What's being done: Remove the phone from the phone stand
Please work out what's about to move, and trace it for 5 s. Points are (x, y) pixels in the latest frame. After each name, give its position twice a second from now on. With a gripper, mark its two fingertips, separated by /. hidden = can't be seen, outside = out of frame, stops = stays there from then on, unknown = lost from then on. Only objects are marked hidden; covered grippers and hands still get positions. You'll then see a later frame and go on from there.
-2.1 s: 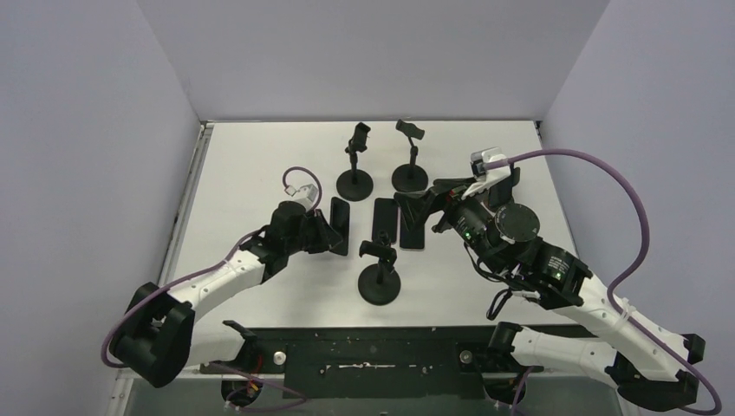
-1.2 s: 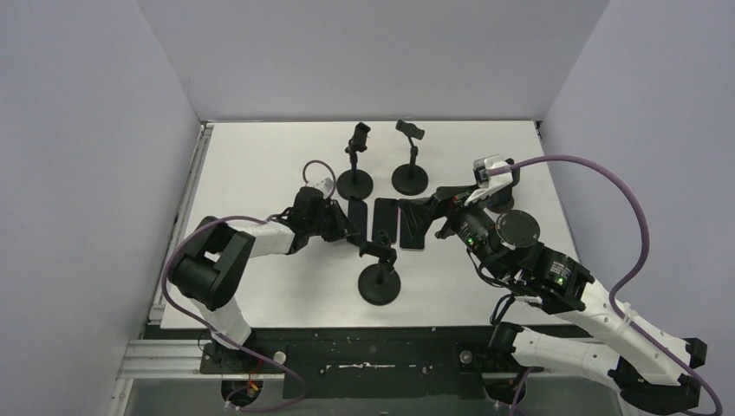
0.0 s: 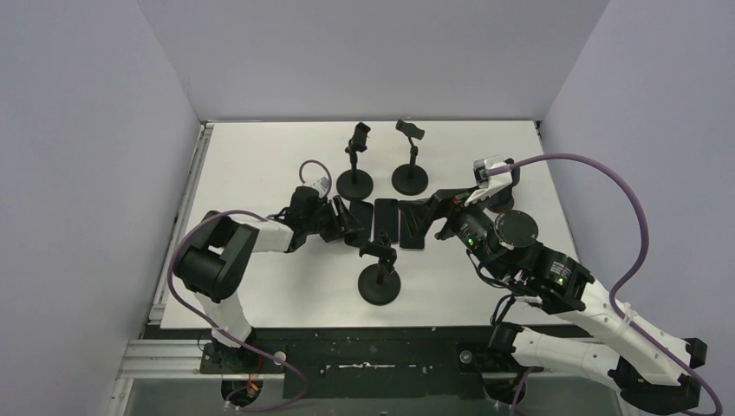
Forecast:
black clamp stand with round base: (379, 274) (379, 274) (379, 274) (379, 274) (379, 274) (379, 274) (374, 276) (352, 268) (319, 235) (305, 193) (303, 178)
robot's left gripper: (352, 232)/(362, 227) (347, 235)/(359, 230) (306, 200)/(331, 200) (328, 206)/(343, 223) (366, 228)/(373, 247) (371, 238)/(376, 249) (374, 241)/(376, 246) (358, 221)/(361, 226) (316, 181)/(322, 183) (275, 140)/(281, 139) (284, 122)/(290, 122)
robot's right gripper: (401, 202)/(436, 191) (400, 202)/(434, 192) (402, 206)/(437, 194) (386, 246)/(413, 221) (383, 246)/(409, 222) (384, 241)/(412, 217) (386, 238)/(413, 215) (388, 234)/(417, 211) stops

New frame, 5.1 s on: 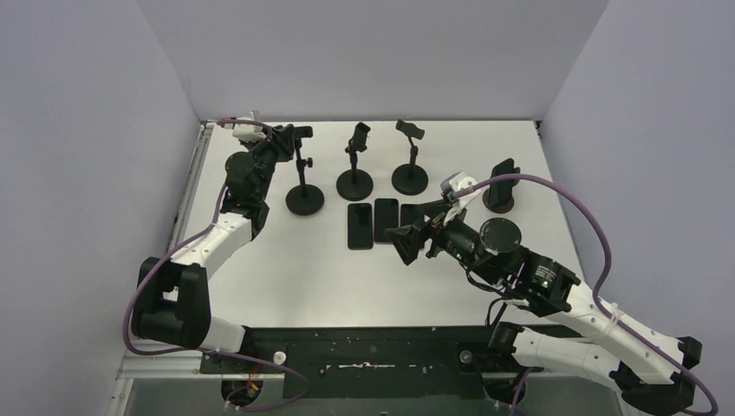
black phone: (502, 183) (502, 183) hidden hidden (502, 183) (502, 183) (502, 183) (504, 188) (492, 170) (457, 186) (445, 212)
robot's left gripper: (284, 124)/(290, 124) (283, 141)/(297, 141) (239, 139)/(272, 135) (238, 181)/(272, 177) (237, 181)/(271, 180) (238, 181)/(273, 181) (241, 181)/(275, 181) (242, 181)/(277, 182) (243, 181)/(278, 182) stops
robot's right gripper: (386, 230)/(416, 207) (381, 229)/(410, 208) (366, 202)/(399, 190) (485, 164)/(507, 185) (513, 179)/(532, 202) (502, 190)/(515, 202) (504, 188)/(509, 193) (504, 190)/(506, 192) (494, 176)/(496, 178) (462, 192)/(464, 193) (448, 224)/(450, 225)

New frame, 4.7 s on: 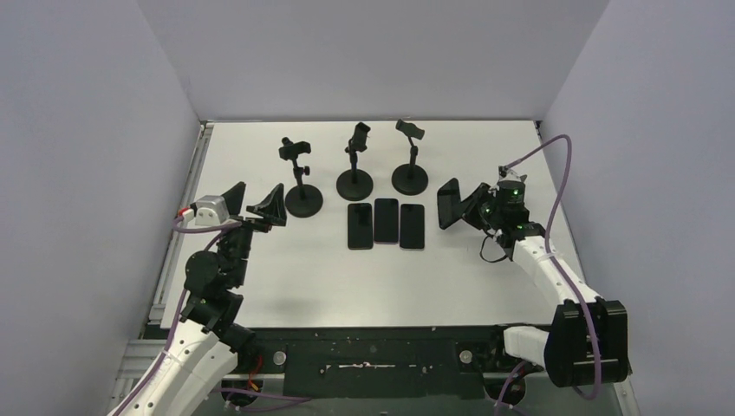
black phone: (449, 203) (443, 217) (442, 219) (444, 224) (448, 227) (448, 228) (448, 228) (443, 228) (437, 229) stops
robot's left gripper: (245, 181)/(280, 183) (250, 182)/(285, 184) (252, 182)/(286, 184) (253, 182)/(287, 184) (254, 182)/(288, 184) (256, 182)/(289, 185) (258, 183)/(291, 186) (258, 183)/(291, 186) stops
robot's right gripper: (454, 208)/(456, 209) (449, 223)/(450, 224) (447, 228)/(449, 229) (448, 235)/(449, 236) (453, 239)/(458, 243) (461, 235)/(476, 247) (454, 223)/(469, 233) (442, 218)/(455, 225) (436, 218)/(449, 226) (496, 178)/(511, 194) (505, 185)/(519, 202)

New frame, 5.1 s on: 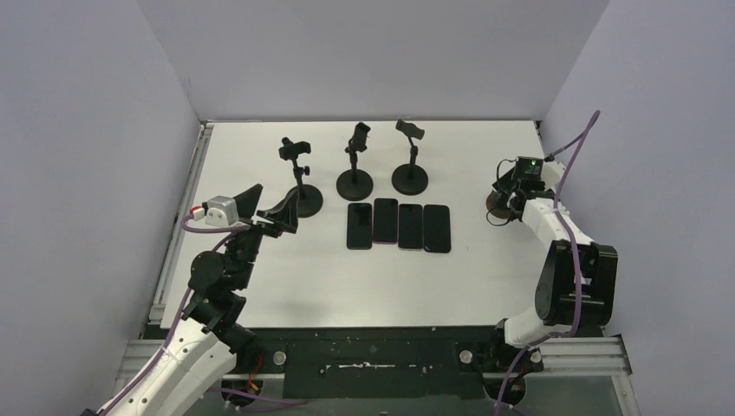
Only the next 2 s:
small stand with brown round base: (505, 199) (494, 189) (474, 177) (445, 175) (444, 177)
robot's right gripper: (504, 187)/(517, 201) (505, 181)/(505, 181) (469, 163)/(469, 163) (445, 164)/(445, 164) (441, 155)/(462, 166)

